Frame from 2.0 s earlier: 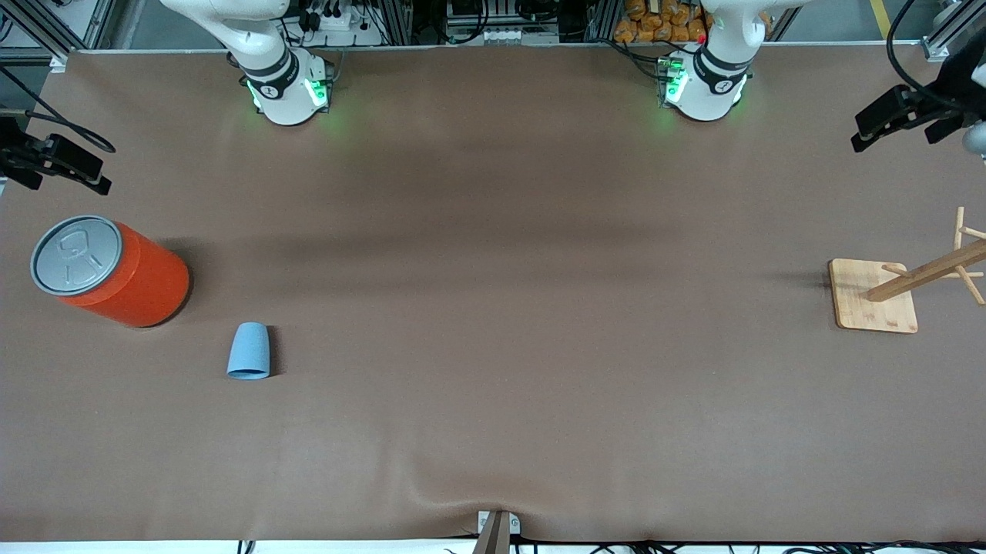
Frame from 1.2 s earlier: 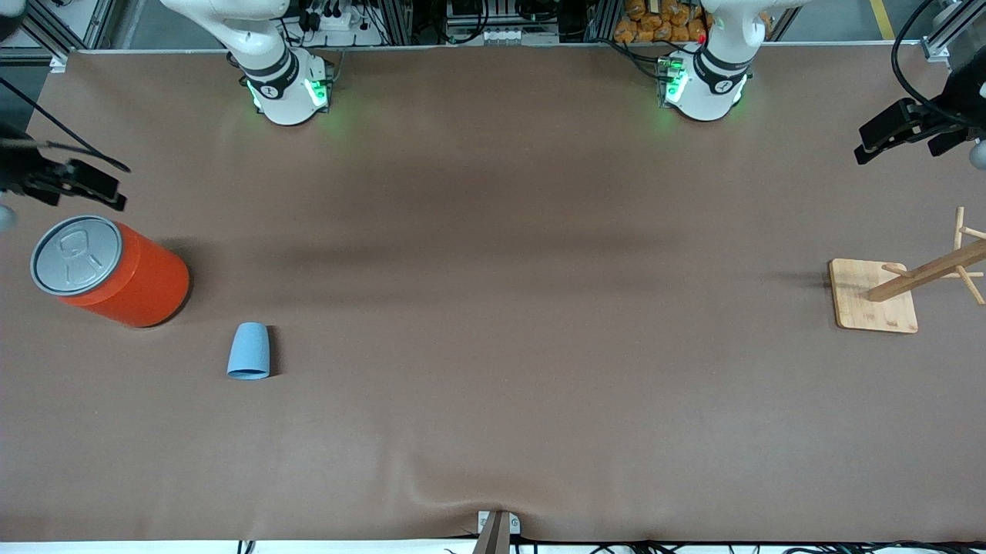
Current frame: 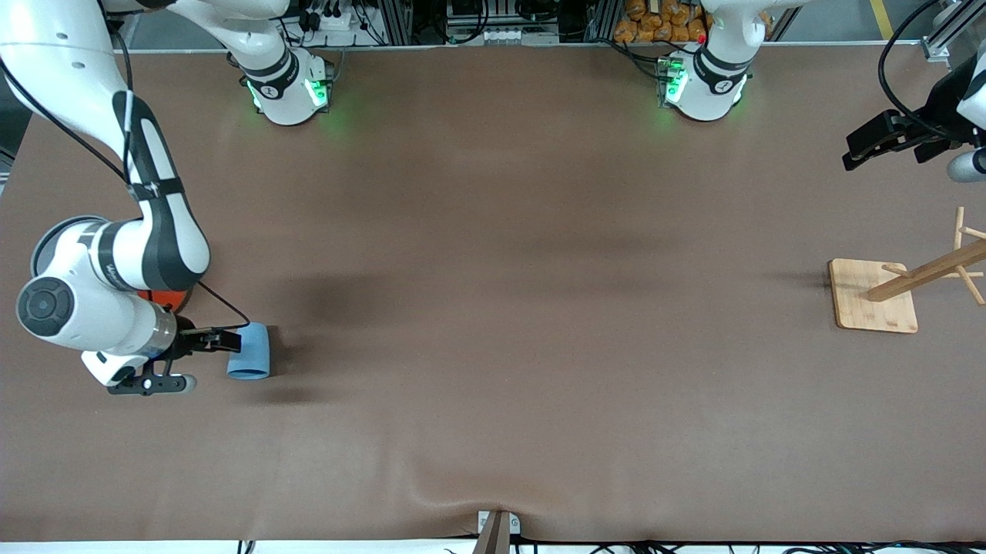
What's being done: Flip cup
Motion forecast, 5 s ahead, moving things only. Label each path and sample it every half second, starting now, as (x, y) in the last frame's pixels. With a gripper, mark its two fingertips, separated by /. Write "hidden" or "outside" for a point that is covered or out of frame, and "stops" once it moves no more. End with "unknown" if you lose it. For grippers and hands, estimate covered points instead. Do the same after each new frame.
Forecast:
light blue cup: (250, 351) (249, 351) (247, 351) (260, 352) (285, 356) (315, 356) (420, 301) (488, 268) (502, 267) (503, 273) (504, 279)
robot's left gripper: (848, 165)/(914, 158) (850, 167)/(915, 159) (847, 168)/(913, 161) (841, 171)/(906, 165) (816, 180)/(879, 177) (765, 180)/(826, 182) (741, 202)/(798, 206) (705, 235)/(755, 239) (650, 254)/(689, 254) (608, 269)/(636, 266) (576, 278)/(597, 272)
robot's right gripper: (191, 351)/(236, 349) (213, 362)/(254, 356) (223, 355)/(263, 350) (235, 355)/(269, 350) (235, 367)/(272, 349) (288, 362)/(319, 333) (401, 325)/(416, 290) (498, 276)/(497, 245) (505, 281)/(503, 254) stops

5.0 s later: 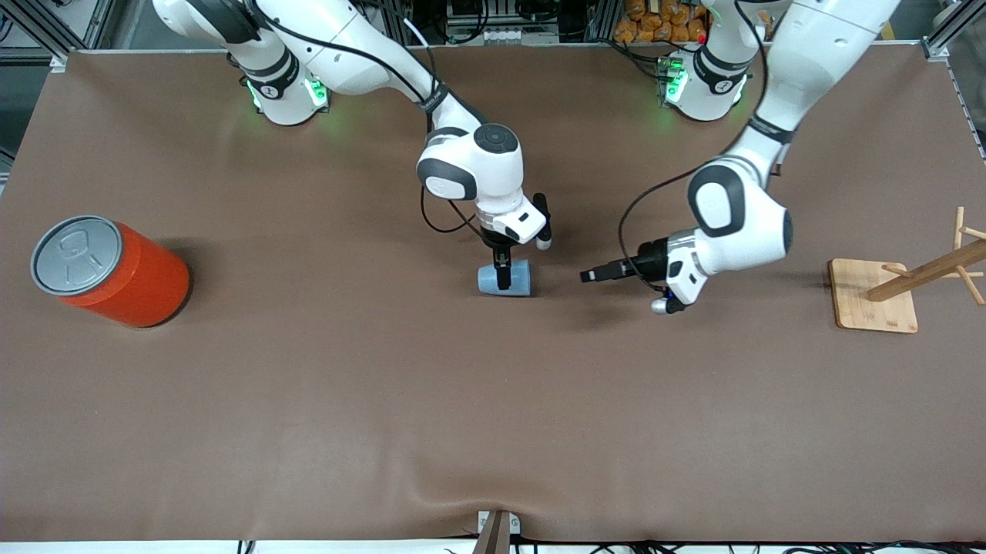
light blue cup: (504, 279) (504, 280) (507, 283) (515, 288) (524, 294) (595, 313) (668, 333) (711, 330) (747, 322) (752, 317) (753, 315)
robot's left gripper: (581, 278)/(602, 272) (541, 275)/(554, 269) (524, 278)/(536, 272) (503, 282)/(510, 278) (522, 300)/(523, 299) (577, 330)/(578, 330) (654, 344)/(656, 344) (727, 338)/(730, 338) (737, 327)/(740, 327) (738, 331)/(768, 324) (791, 314)/(847, 301)
robot's right gripper: (504, 288)/(501, 256) (499, 288)/(500, 255) (472, 287)/(482, 250) (409, 319)/(430, 282) (316, 359)/(353, 326) (251, 356)/(301, 331) (168, 306)/(231, 286) (79, 231)/(146, 223) (67, 203)/(130, 200) (63, 190)/(128, 190) (66, 187)/(130, 189)

